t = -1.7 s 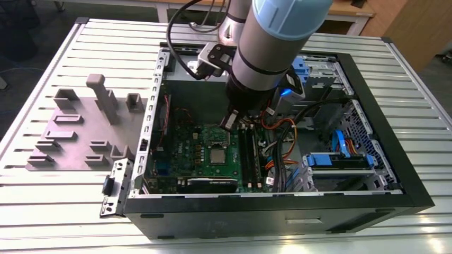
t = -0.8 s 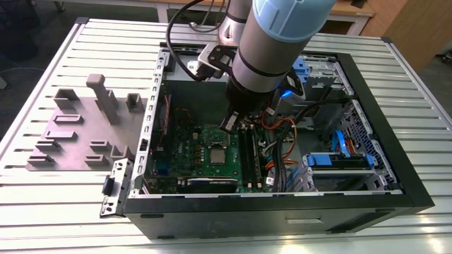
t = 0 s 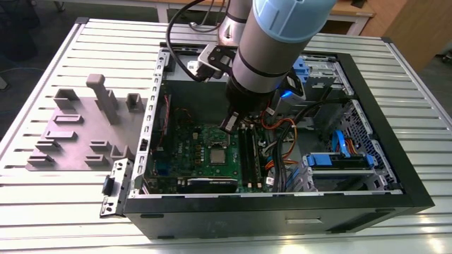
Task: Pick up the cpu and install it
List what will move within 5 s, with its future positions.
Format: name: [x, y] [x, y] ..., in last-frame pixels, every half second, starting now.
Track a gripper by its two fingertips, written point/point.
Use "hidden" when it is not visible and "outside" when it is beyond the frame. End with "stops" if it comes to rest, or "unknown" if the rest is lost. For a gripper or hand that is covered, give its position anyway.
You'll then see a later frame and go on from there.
metal CPU socket load plate: [216, 135] [216, 136] [216, 136] [216, 137] [216, 137] [216, 138] [216, 138] [217, 139] [217, 140] [217, 144] [218, 150]

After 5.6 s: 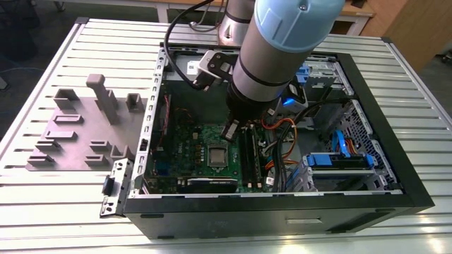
gripper: [234, 132]/[234, 132] [234, 132]/[234, 132] [234, 133]/[234, 133] [232, 134]/[232, 134] [230, 135]/[230, 135] [229, 135]/[229, 135] [228, 135]/[228, 135] [228, 135]/[228, 136] [226, 136]/[226, 136] [224, 137]/[224, 137] [223, 139]/[223, 140]

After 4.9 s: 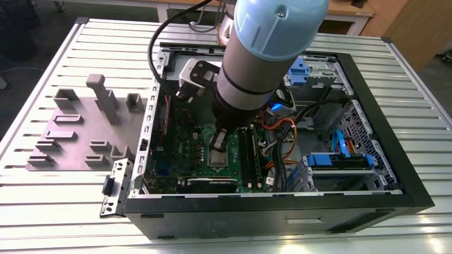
gripper: [223, 139]/[223, 139] [221, 140]/[221, 140] [221, 140]/[221, 140] [221, 140]/[221, 140] [221, 140]/[221, 140] [224, 140]/[224, 140] [224, 140]/[224, 140] [224, 140]/[224, 140] [225, 140]/[225, 140] [232, 139]/[231, 140] [237, 138]/[237, 138]

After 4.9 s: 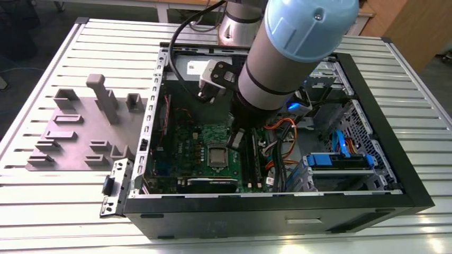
gripper: [236, 138]/[236, 139] [237, 134]/[237, 134] [238, 130]/[238, 130] [242, 128]/[242, 129] [242, 128]/[242, 129] [242, 128]/[242, 129] [242, 128]/[242, 129] [242, 126]/[242, 126] [242, 125]/[242, 125] stops

